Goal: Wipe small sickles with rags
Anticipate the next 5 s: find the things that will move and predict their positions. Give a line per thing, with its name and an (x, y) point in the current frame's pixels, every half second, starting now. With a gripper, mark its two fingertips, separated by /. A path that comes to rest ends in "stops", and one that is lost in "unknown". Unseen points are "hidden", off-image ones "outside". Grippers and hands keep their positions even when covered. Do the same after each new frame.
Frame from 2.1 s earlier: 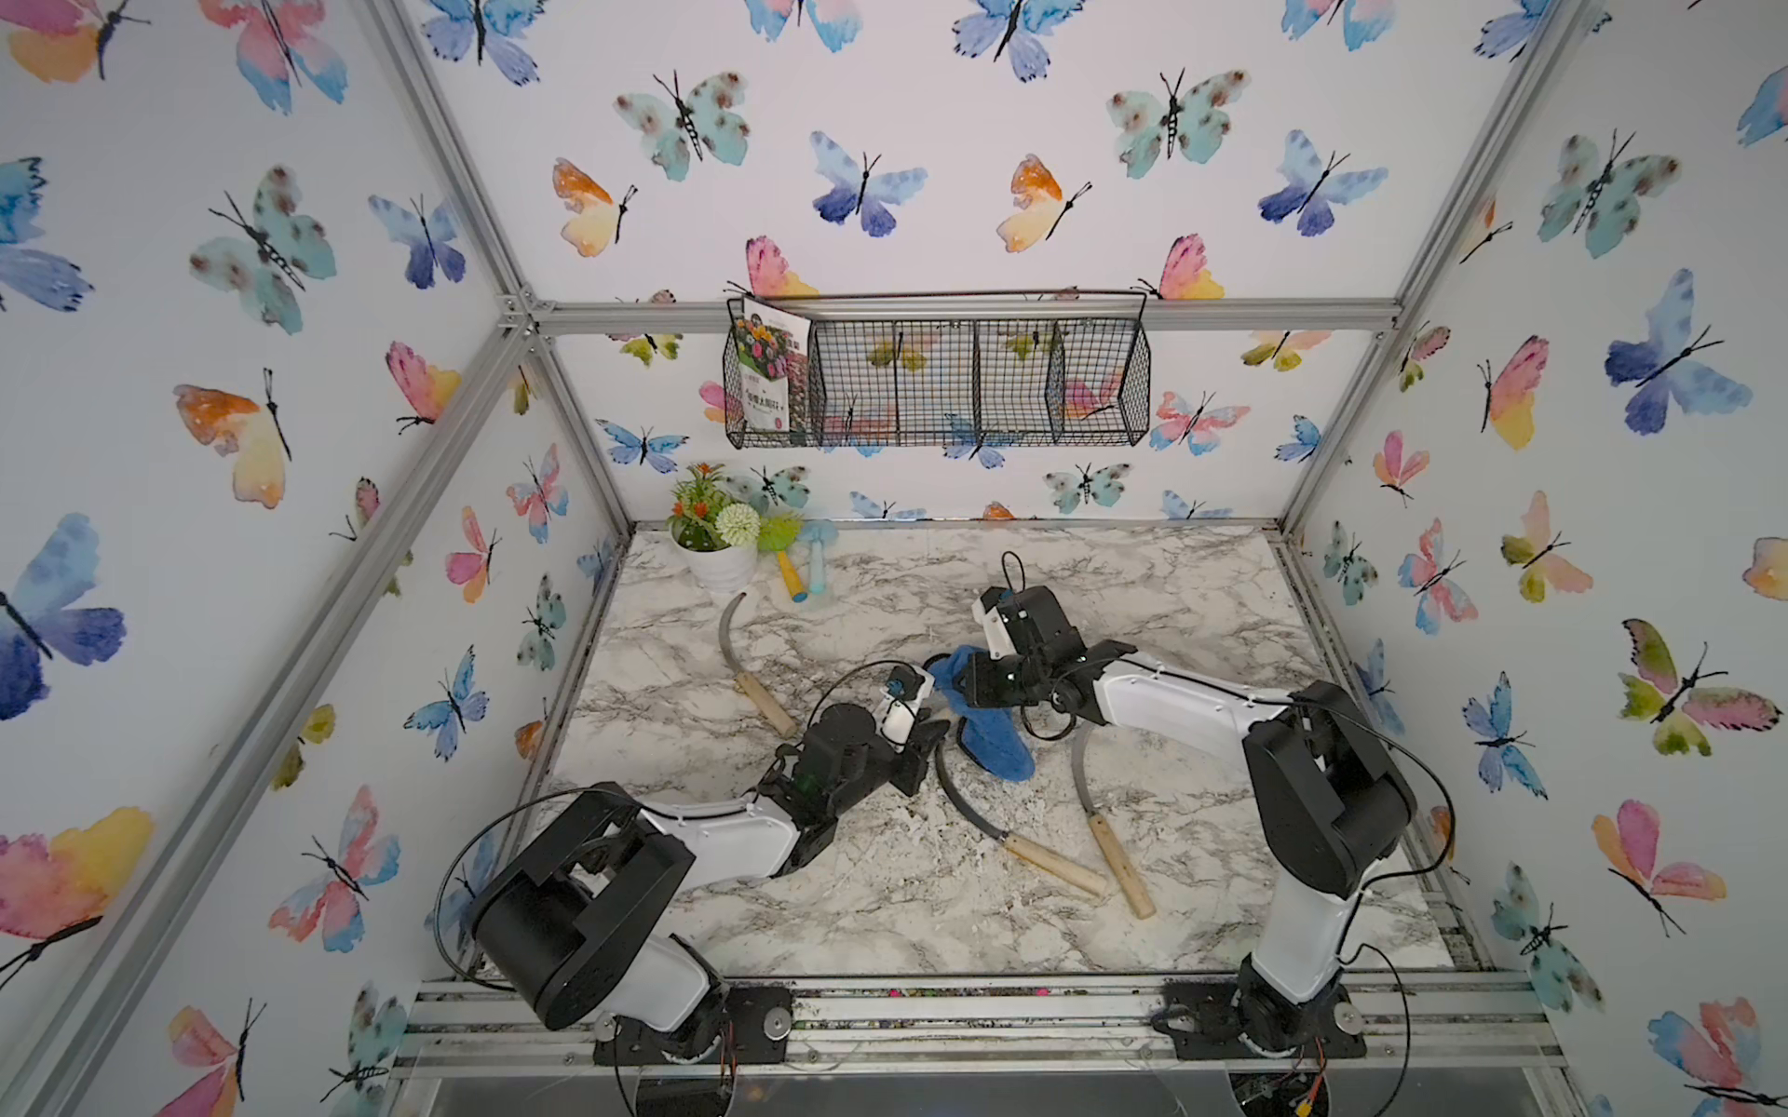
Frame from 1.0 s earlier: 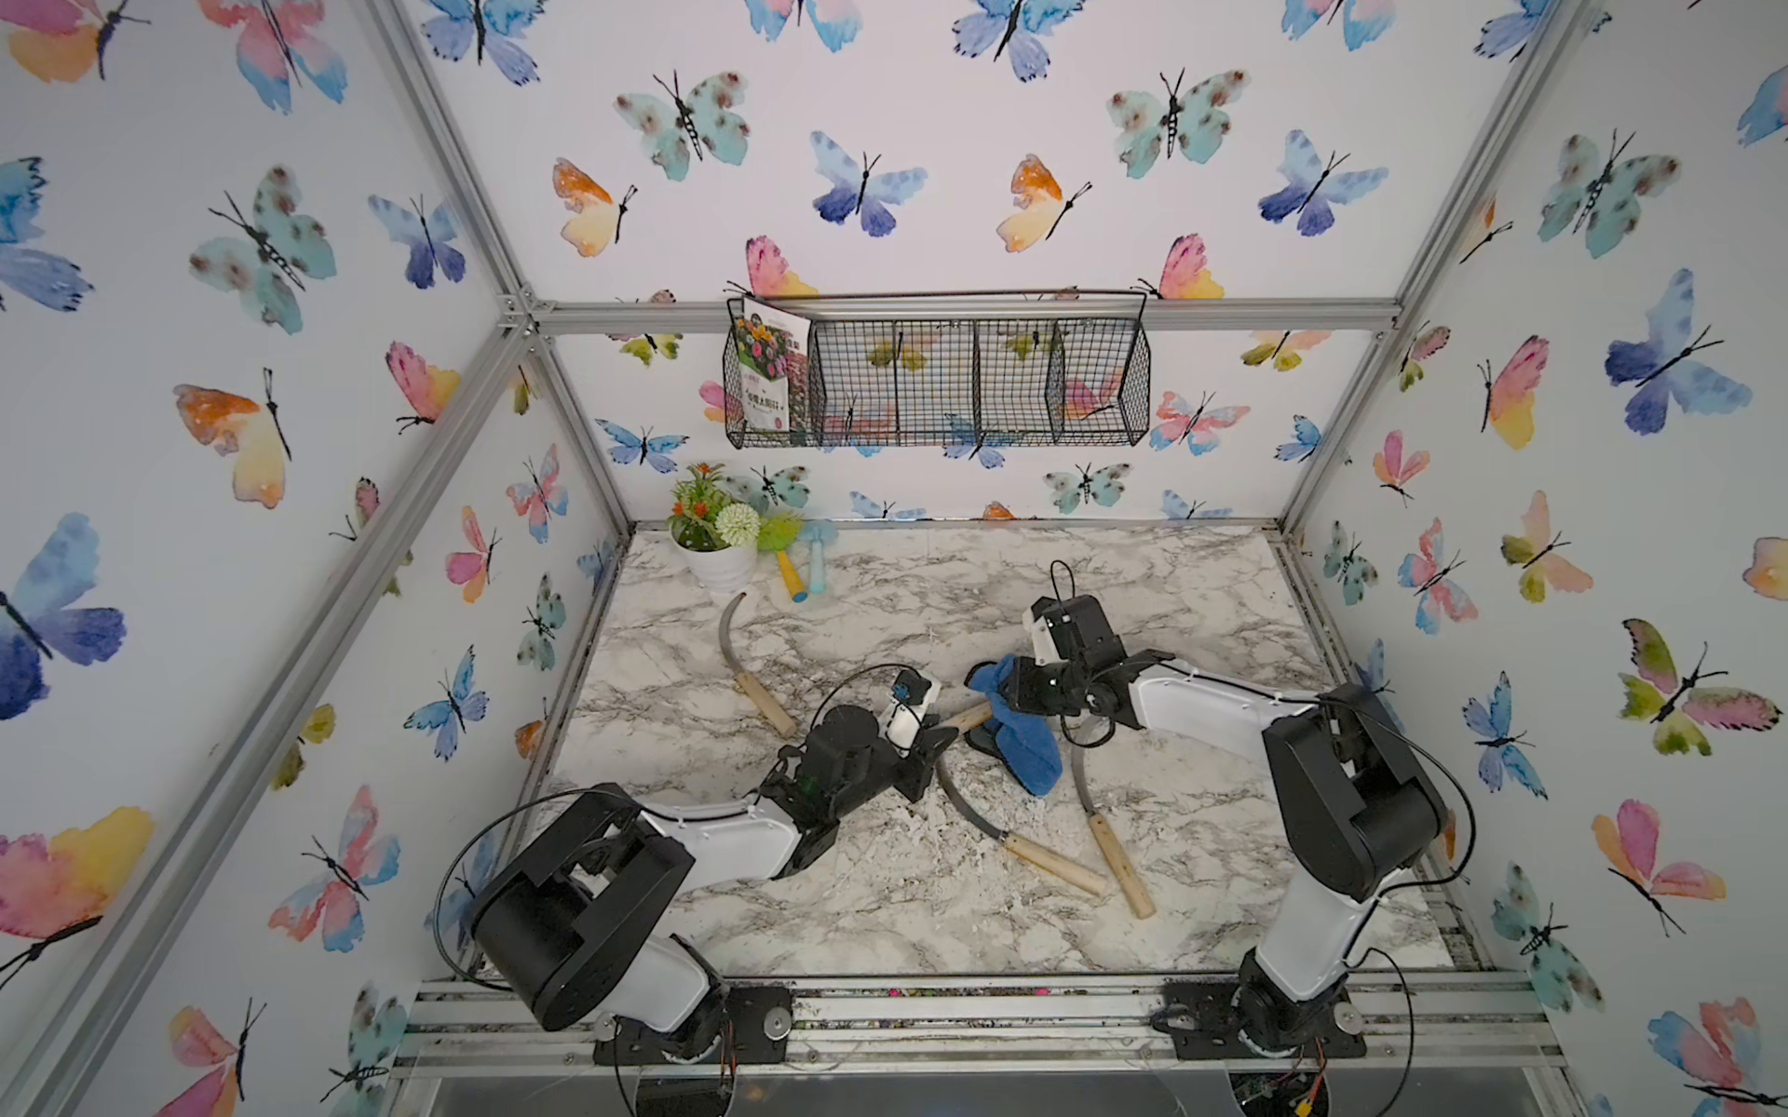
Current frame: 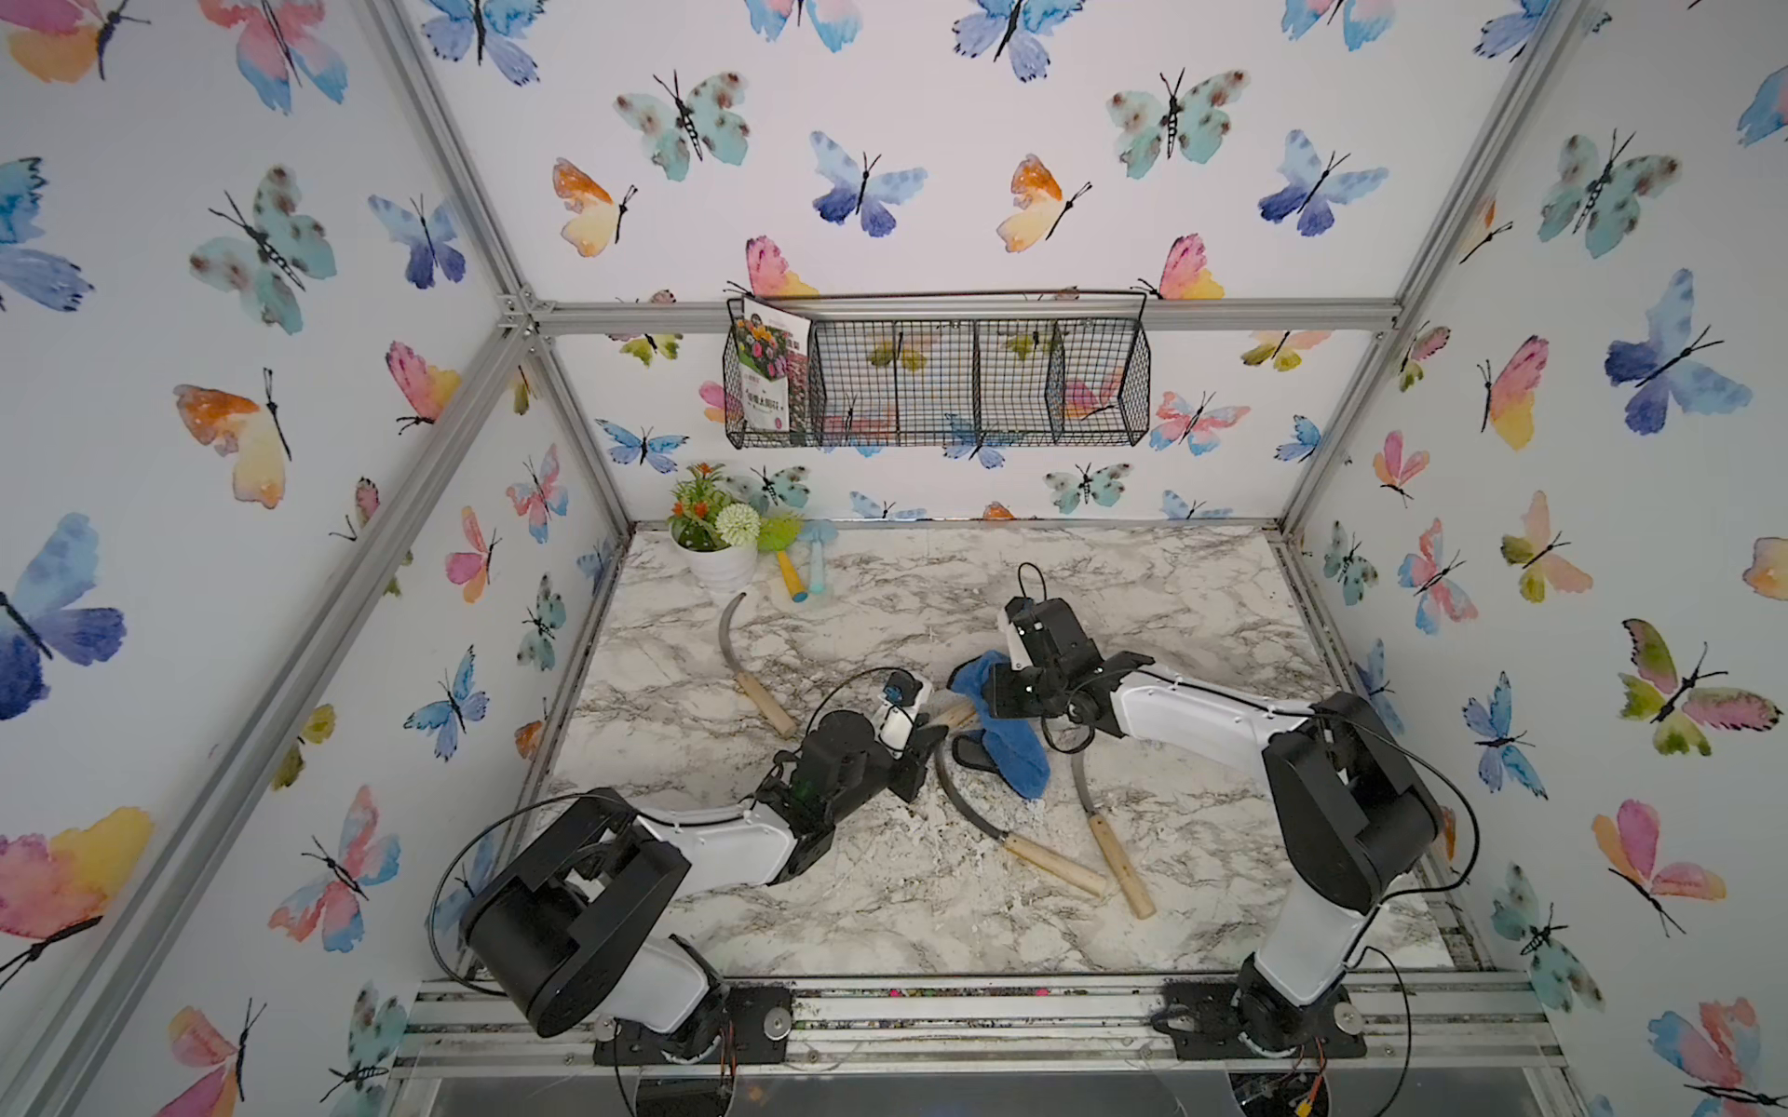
blue rag: (1000, 723) (991, 726) (981, 729) (972, 732) (986, 732) (1028, 726) (1110, 711) (1162, 702) (1138, 705) (1131, 699) (1106, 692)
robot's left gripper: (928, 718)/(940, 726) (926, 716)/(938, 724) (927, 715)/(939, 724) (924, 712)/(936, 720) (925, 711)/(937, 719) (914, 705)/(927, 713) (925, 723)/(938, 733) (938, 725)/(950, 735) (953, 731)/(965, 742) stops
robot's right gripper: (981, 693)/(987, 693) (941, 703)/(947, 702) (997, 699)/(1003, 699) (949, 704)/(955, 703) (951, 705)/(956, 703) (1000, 691)/(1007, 690) (1173, 605)/(1180, 608) (1150, 665)/(1157, 666) (1105, 666)/(1111, 667) (1091, 660)/(1097, 662) (1066, 658)/(1072, 658)

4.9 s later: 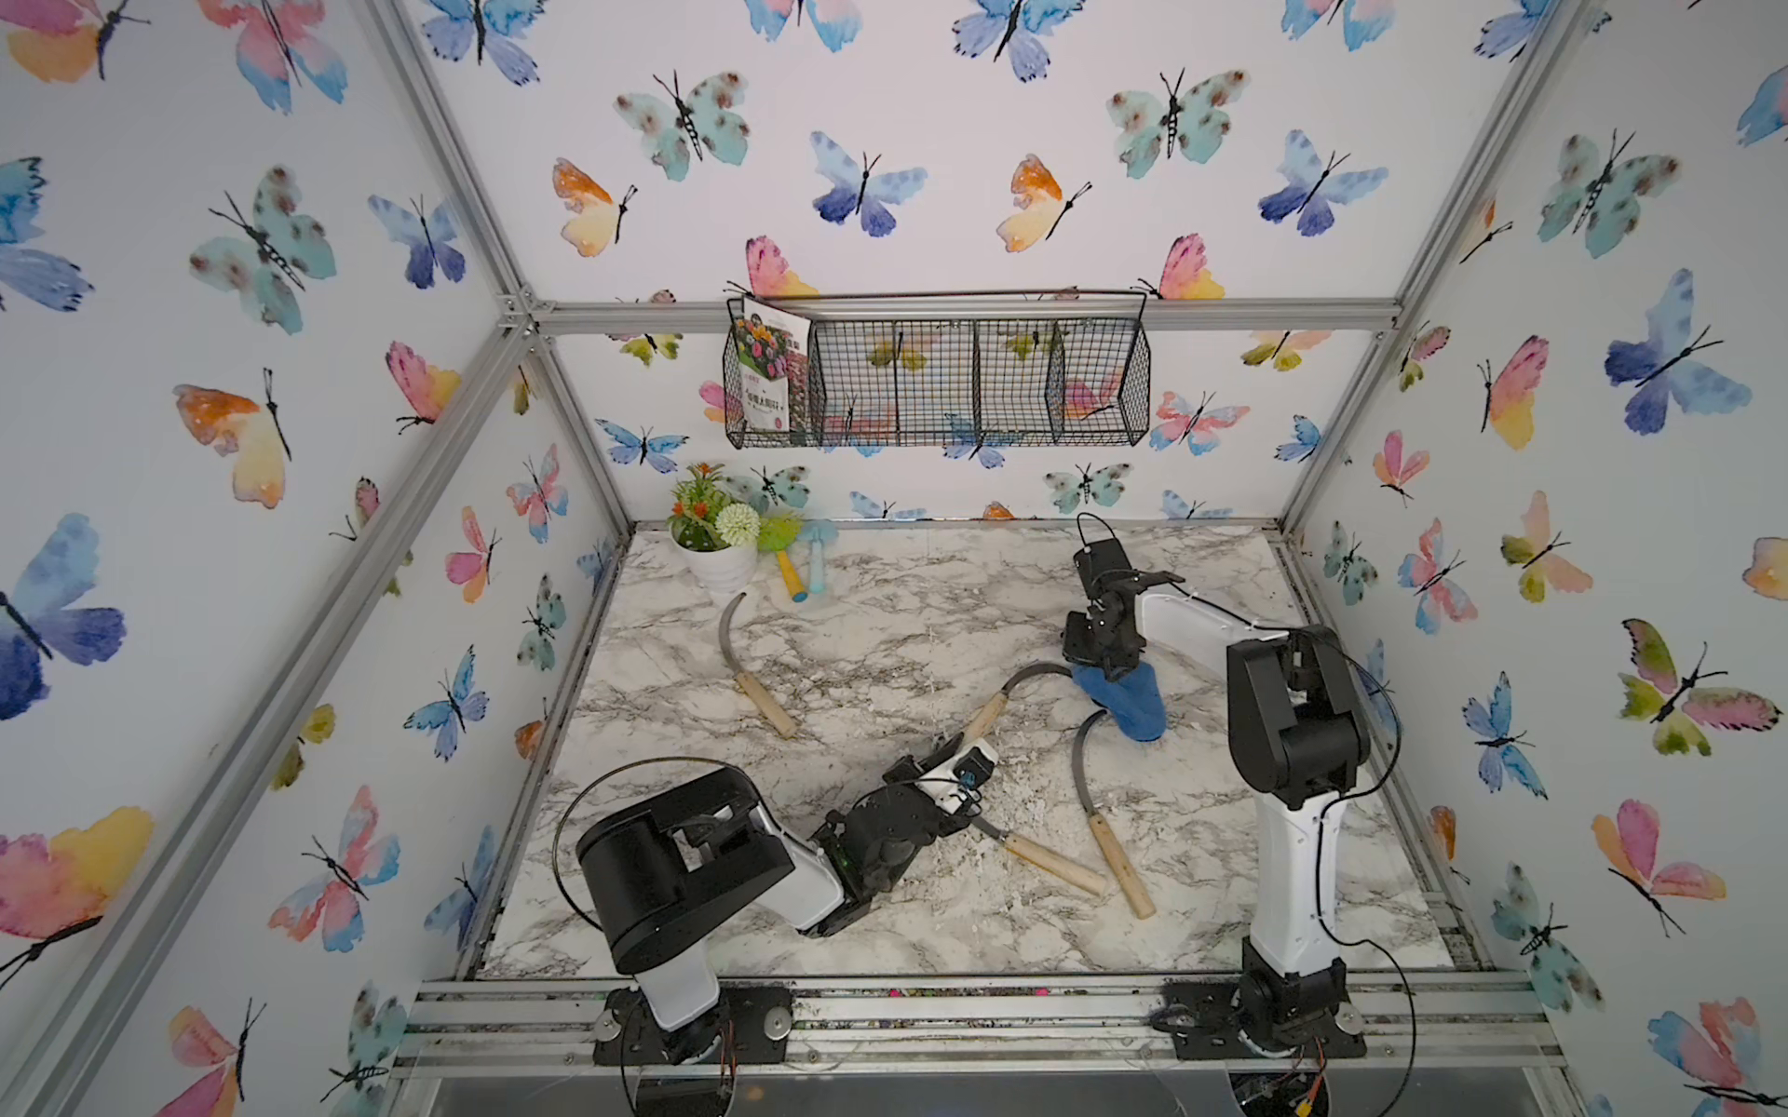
blue rag: (1123, 695) (1059, 684) (1048, 691) (1067, 696) (1039, 695) (1031, 703) (1052, 703) (1013, 708) (1030, 706) (1061, 707) (1080, 712)
small sickle with wooden handle: (1009, 693) (1004, 690) (1009, 694) (1016, 698) (1007, 698) (1009, 702) (1019, 703) (1001, 701) (1008, 701) (1016, 696) (952, 665)
robot's left gripper: (962, 738)/(974, 749) (957, 737)/(969, 748) (956, 739)/(967, 750) (961, 744)/(973, 755) (960, 743)/(971, 754) (959, 744)/(970, 755) (964, 746)/(976, 758) (951, 738)/(963, 749) (961, 744)/(972, 756) (962, 745)/(974, 757) (909, 706)/(923, 714)
robot's right gripper: (1080, 658)/(1086, 659) (1023, 649)/(1029, 649) (980, 670)/(986, 669) (1068, 666)/(1074, 666) (1029, 664)/(1035, 663) (1006, 676)/(1012, 676) (1050, 670)/(1056, 671) (970, 679)/(976, 678) (1047, 665)/(1053, 666) (1066, 669)/(1072, 670) (1095, 682)/(1101, 683)

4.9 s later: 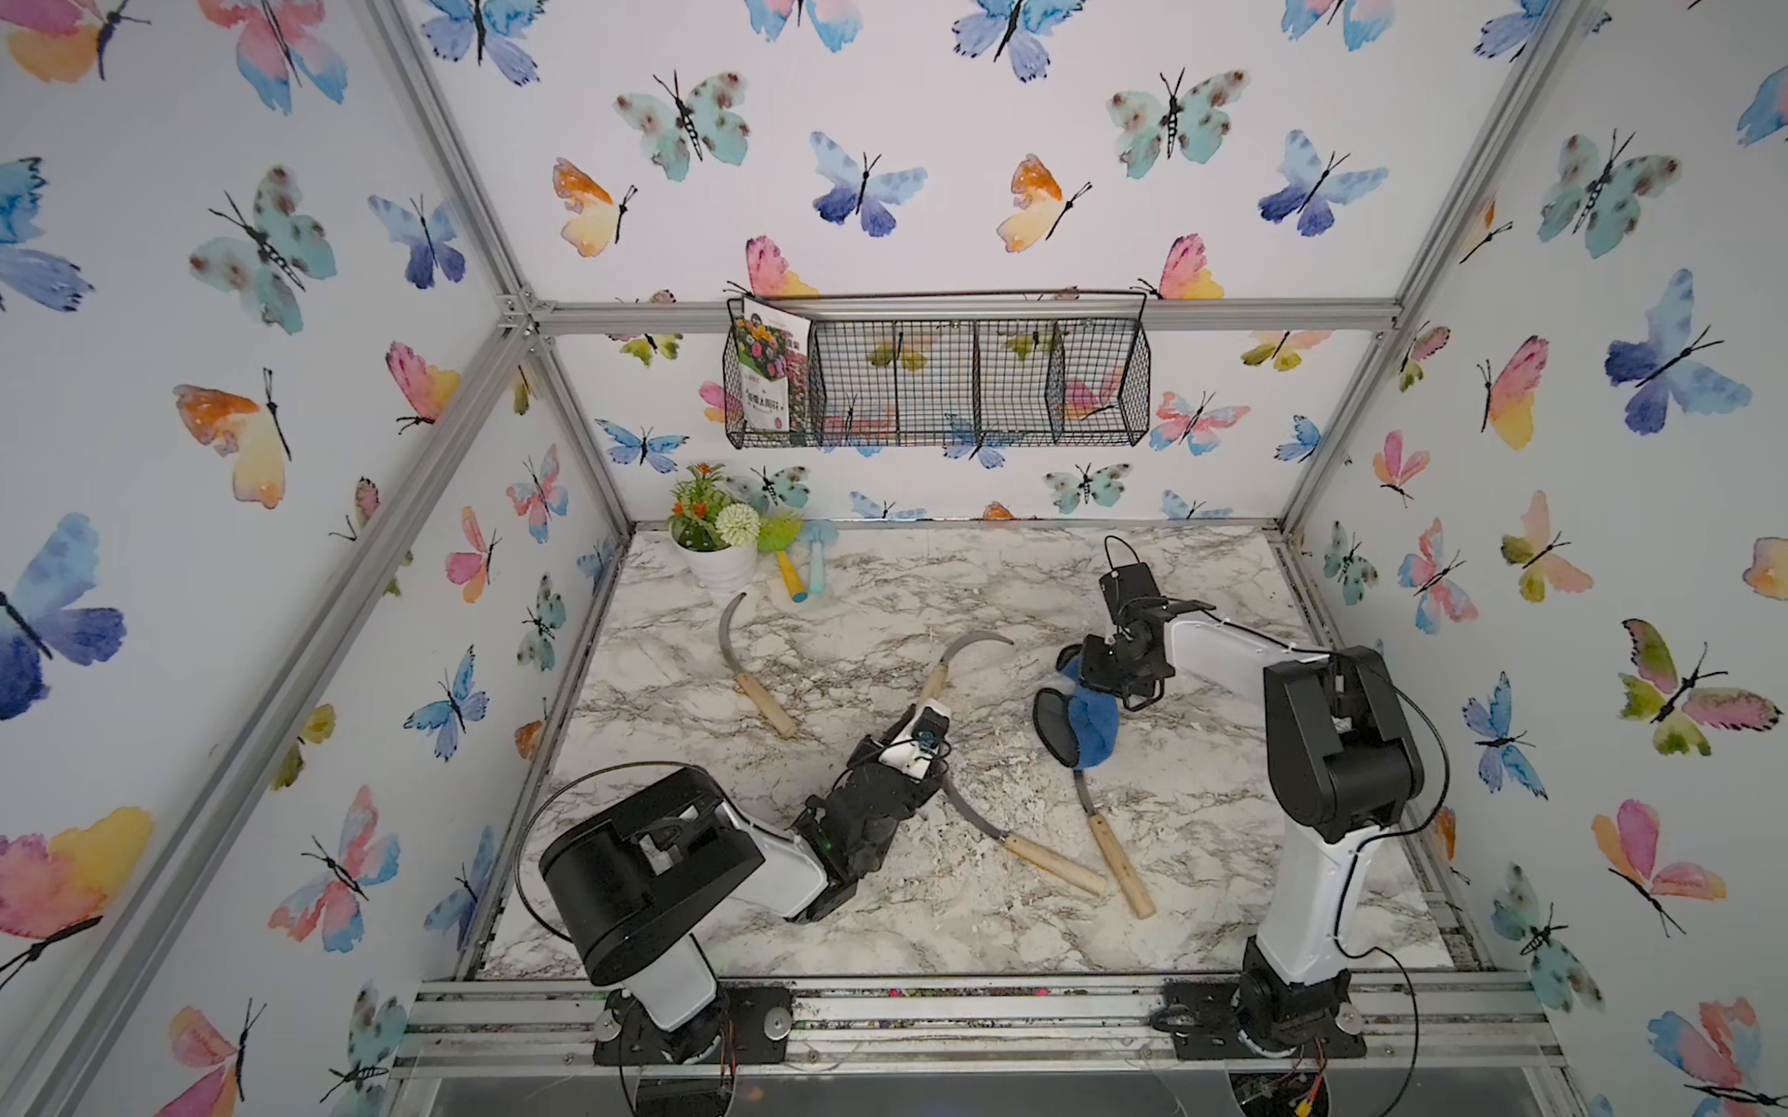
blue rag: (1078, 712) (1090, 712) (1074, 729) (1054, 745) (975, 743) (983, 733) (983, 732) (987, 730) (997, 709) stops
small sickle with wooden handle: (953, 665) (947, 667) (938, 662) (932, 658) (956, 679) (985, 657) (1003, 637) (1019, 633) (1014, 613) (999, 607) (989, 617)
robot's left gripper: (919, 711)/(932, 720) (907, 706)/(922, 713) (910, 692)/(924, 696) (872, 694)/(886, 695) (888, 710)/(902, 713) (917, 706)/(929, 711) (942, 694)/(954, 700) (959, 691)/(970, 697) (962, 691)/(973, 698) (968, 708)/(979, 714) (969, 710)/(979, 716)
robot's right gripper: (1091, 683)/(1097, 684) (1100, 674)/(1106, 675) (1060, 660)/(1066, 661) (1039, 713)/(1044, 713) (942, 718)/(947, 717) (950, 697)/(955, 696) (945, 703)/(950, 703) (965, 698)/(971, 697) (977, 681)/(983, 680) stops

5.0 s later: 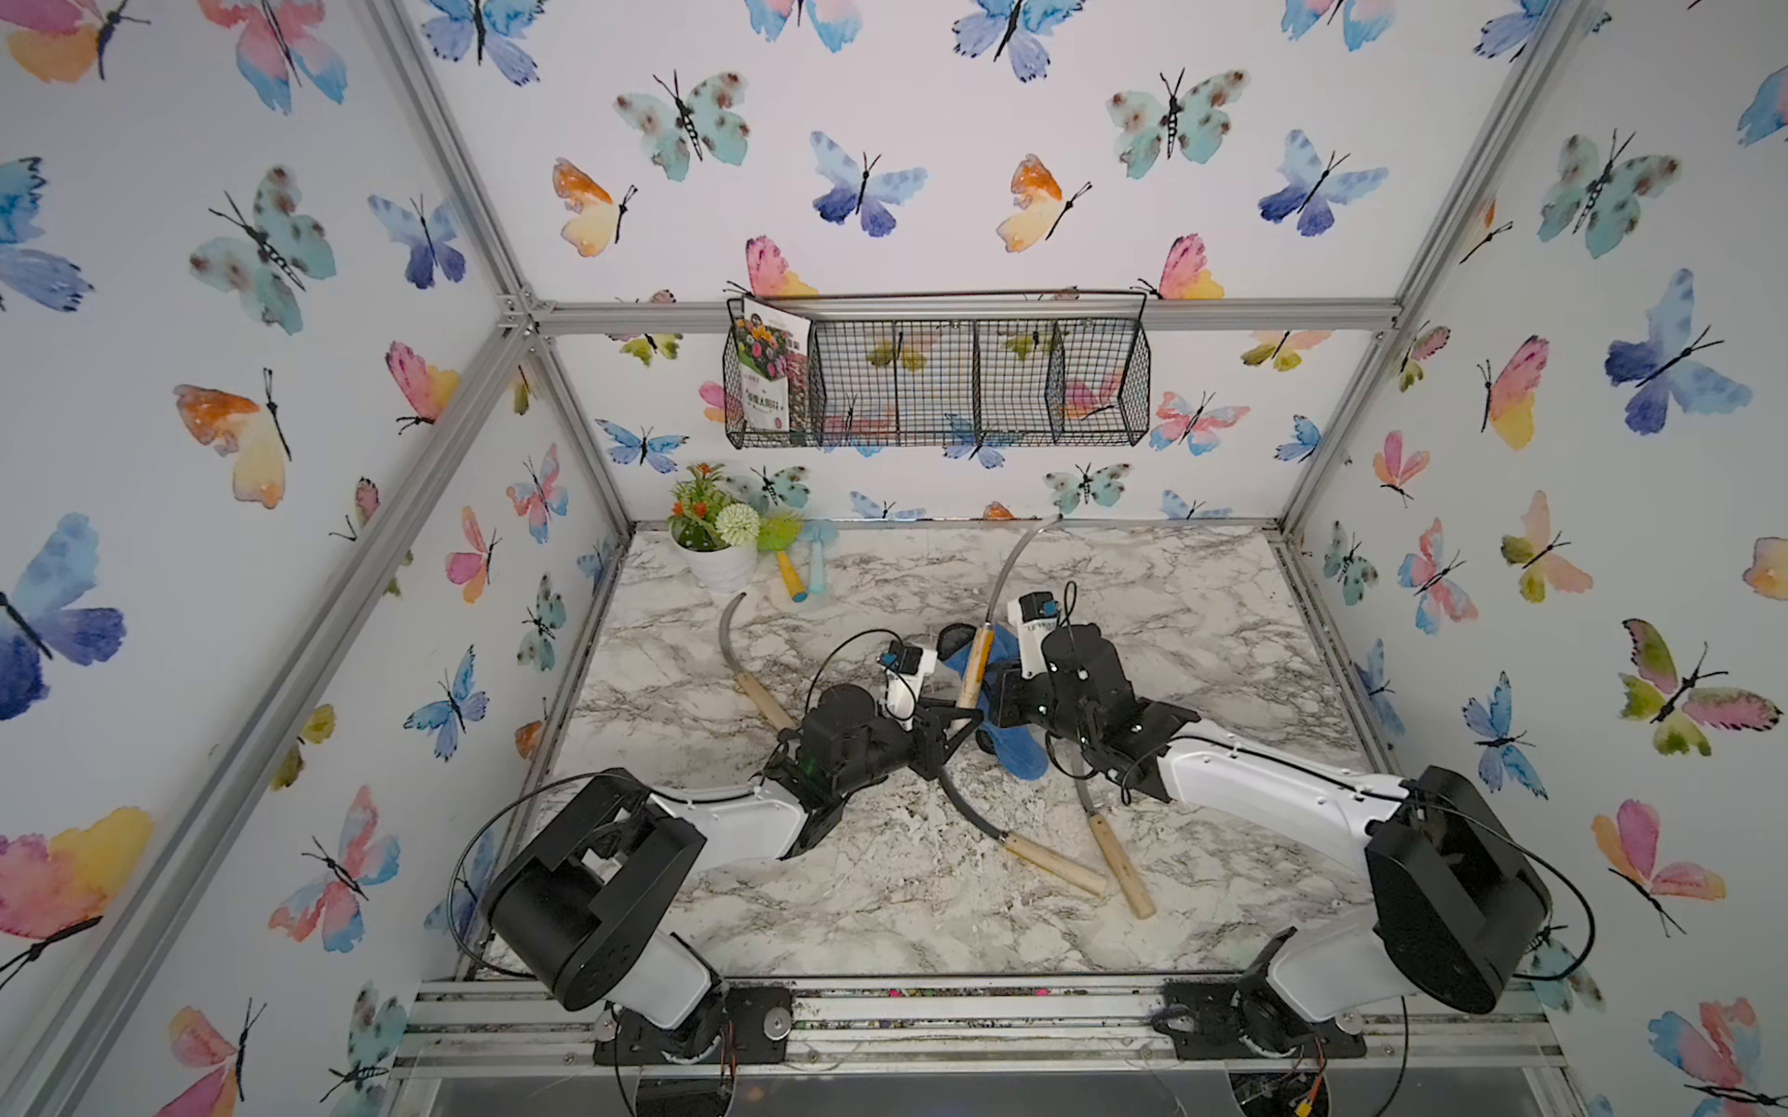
blue rag: (997, 704) (988, 701) (944, 751) (940, 759) (937, 762) (934, 761) (935, 761) (936, 760) (953, 760) (1015, 720) (986, 718)
small sickle with wooden handle: (989, 617) (947, 631) (908, 628) (910, 609) (914, 599) (920, 594) (924, 594) (922, 595) (941, 603) (978, 627) (983, 628)
robot's left gripper: (969, 710)/(979, 716) (933, 736)/(941, 744) (900, 718)/(911, 726) (908, 688)/(919, 694) (911, 692)/(921, 698) (925, 694)/(933, 701) (933, 697)/(940, 705) (926, 690)/(934, 698) (930, 693)/(937, 701) (955, 716)/(964, 726) (950, 721)/(961, 730)
robot's right gripper: (974, 671)/(980, 670) (976, 664)/(982, 663) (911, 724)/(916, 722) (905, 739)/(909, 737) (916, 746)/(919, 744) (925, 740)/(928, 739) (924, 738)/(927, 736) (905, 734)/(909, 732) (910, 737)/(914, 735) (995, 694)/(999, 694) (967, 688)/(971, 687)

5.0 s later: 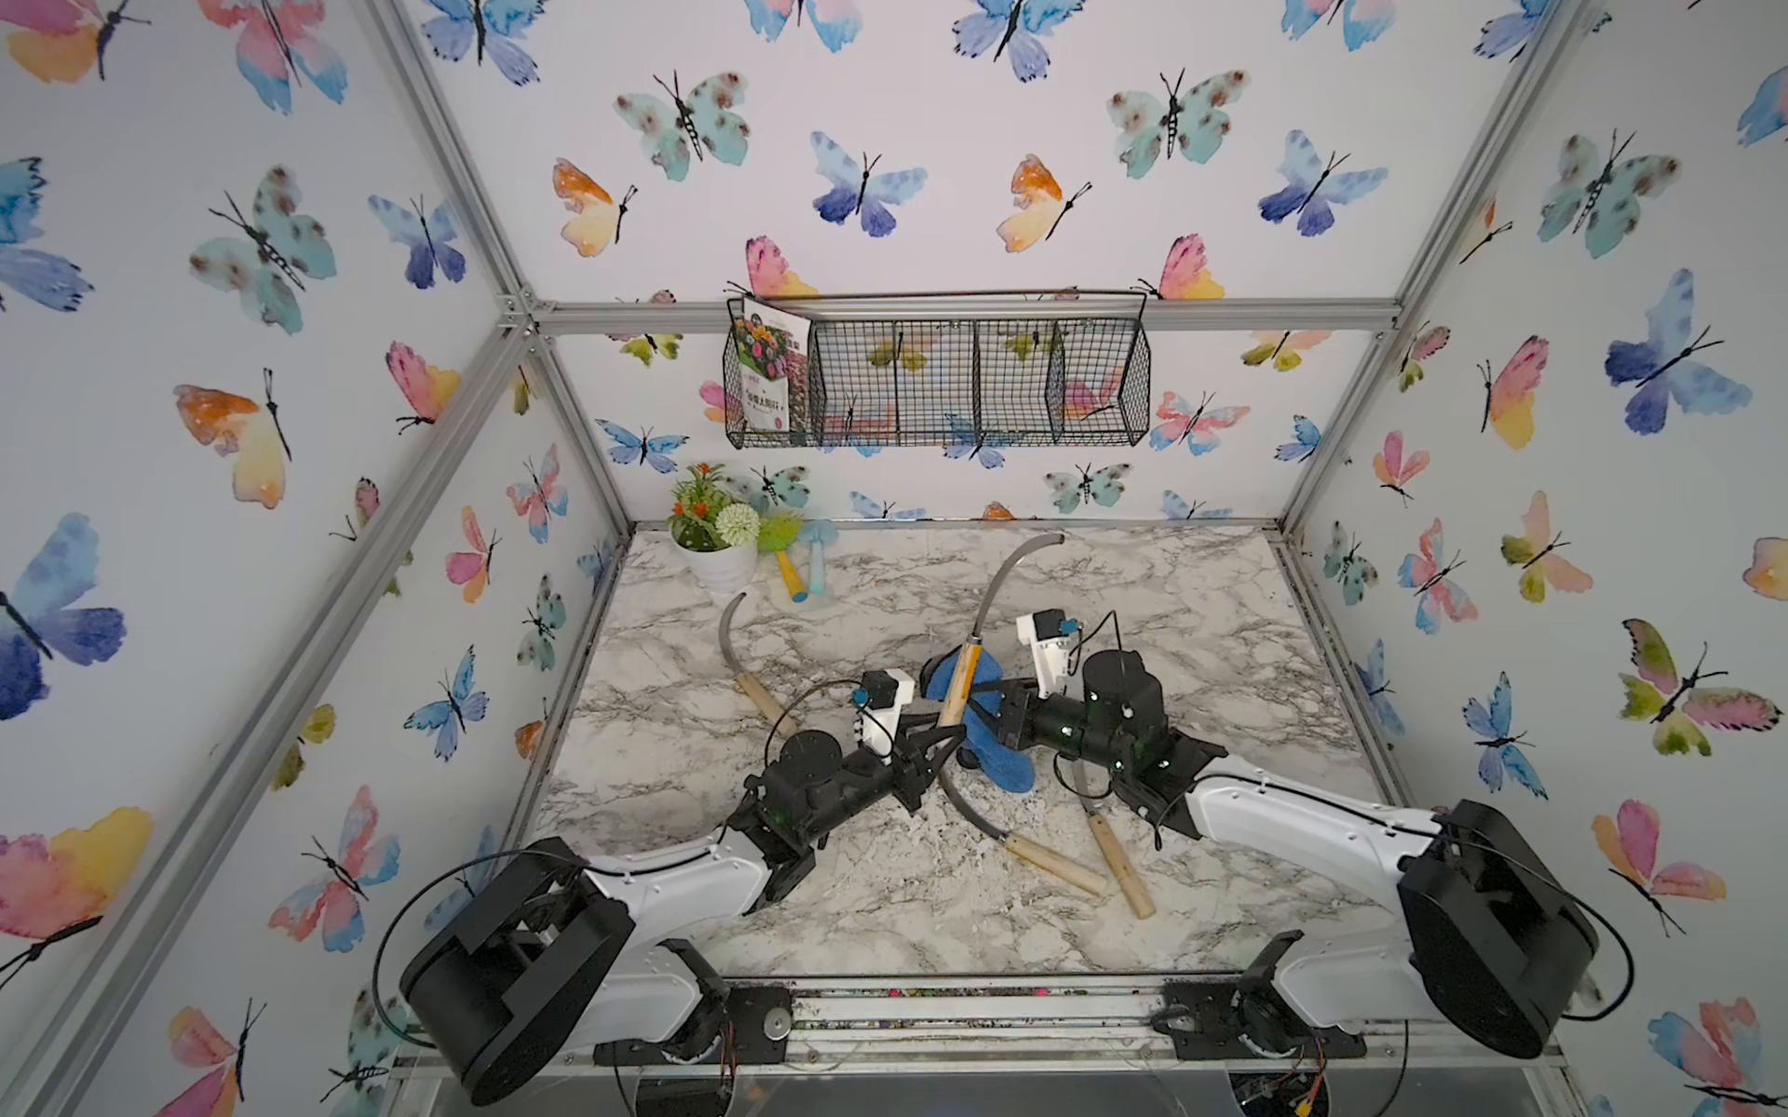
blue rag: (983, 718) (983, 710) (993, 681) (974, 715) (987, 696) (982, 712) (987, 703) (985, 710) (1004, 683) (1051, 658) (1051, 669)
robot's right gripper: (962, 691)/(966, 690) (961, 686)/(965, 686) (976, 642)/(980, 641) (961, 684)/(964, 684) (986, 652)/(990, 652) (963, 699)/(967, 699) (978, 644)/(982, 643) (962, 704)/(966, 704) (990, 633)/(993, 633) (1050, 624)/(1053, 624) (1038, 646)/(1040, 646)

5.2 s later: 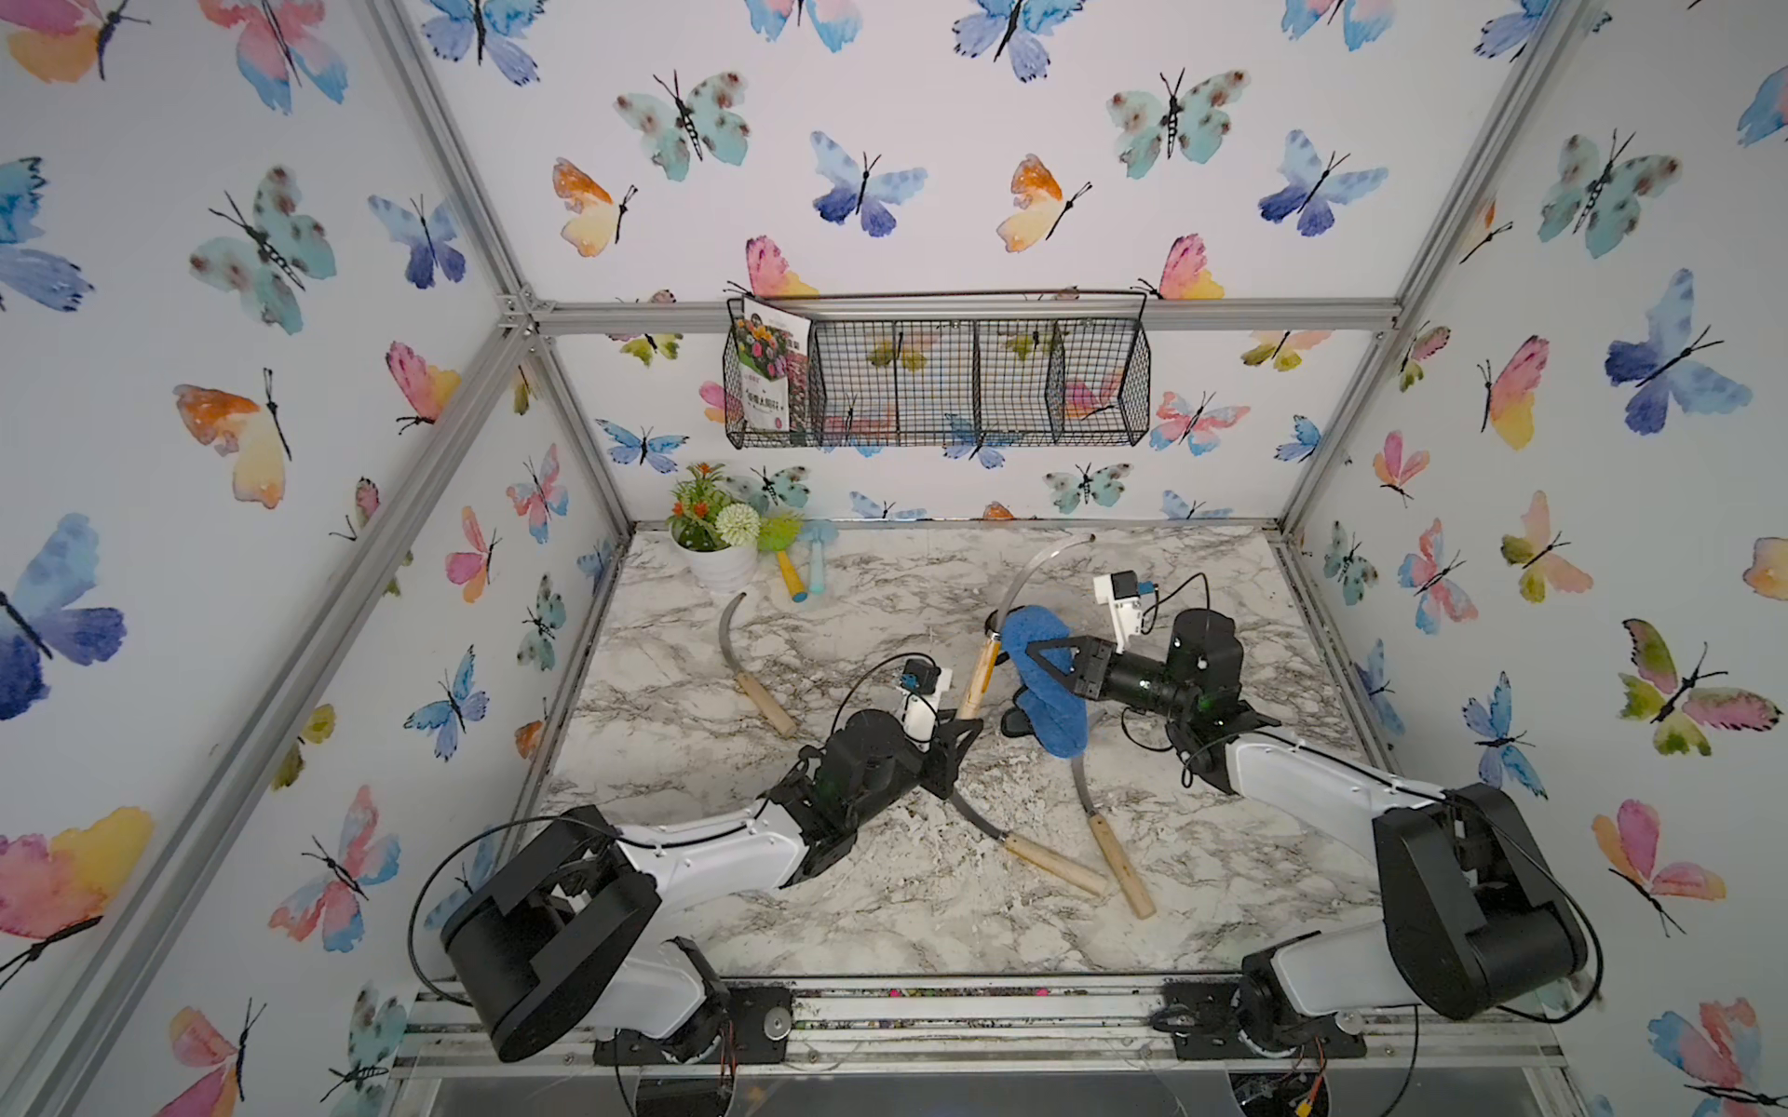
blue rag: (1039, 679) (1008, 714) (999, 707) (1008, 680) (1030, 657) (1061, 629) (1087, 619) (1040, 674) (1037, 673) (1073, 633) (1110, 592)
small sickle with wooden handle: (1000, 626) (989, 626) (980, 624) (984, 623) (1001, 623) (1017, 623) (1026, 629) (1024, 638) (1030, 639) stops
robot's right gripper: (1028, 648)/(1030, 648) (989, 676)/(992, 676) (960, 716)/(963, 716) (1007, 629)/(1010, 629) (1014, 626)/(1016, 627) (1065, 586)/(1066, 587) (1095, 570)/(1096, 570) (1028, 644)/(1030, 644) (1011, 646)/(1013, 647) (1050, 600)/(1051, 600) (1105, 562)/(1105, 562)

